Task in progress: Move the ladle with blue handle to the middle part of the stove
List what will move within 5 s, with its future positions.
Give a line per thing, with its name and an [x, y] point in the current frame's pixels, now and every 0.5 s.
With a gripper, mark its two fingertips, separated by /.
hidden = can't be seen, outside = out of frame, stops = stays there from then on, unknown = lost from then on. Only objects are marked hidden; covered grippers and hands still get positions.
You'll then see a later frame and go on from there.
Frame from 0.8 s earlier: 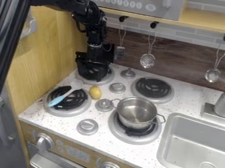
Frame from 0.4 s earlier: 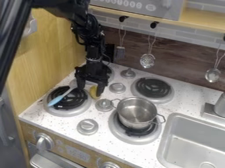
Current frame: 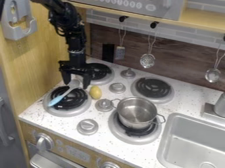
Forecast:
ladle with blue handle: [65, 93] [65, 93] [65, 93] [65, 93] [66, 94] [67, 93] [68, 92] [69, 91] stops
black robot gripper: [67, 84]/[85, 88] [55, 84]/[72, 89] [47, 91]/[64, 98] [38, 97]/[55, 106] [33, 101]/[51, 109] [38, 105]/[48, 110] [44, 104]/[49, 107] [50, 94]/[54, 96] [51, 90]/[60, 93] [51, 95]/[65, 100] [54, 97]/[68, 102]

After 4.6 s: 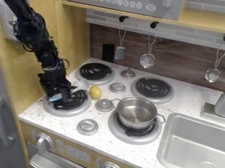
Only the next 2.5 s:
ladle with blue handle: [69, 91] [71, 91] [73, 90] [75, 90] [94, 87] [118, 84]
silver pot: [137, 113] [137, 113] [137, 113] [137, 113] [135, 112] [133, 111]
black robot gripper: [50, 98]/[66, 103] [55, 97]/[68, 102] [60, 96]/[70, 100] [65, 96]/[72, 99] [86, 95]/[91, 98] [109, 95]/[116, 98]

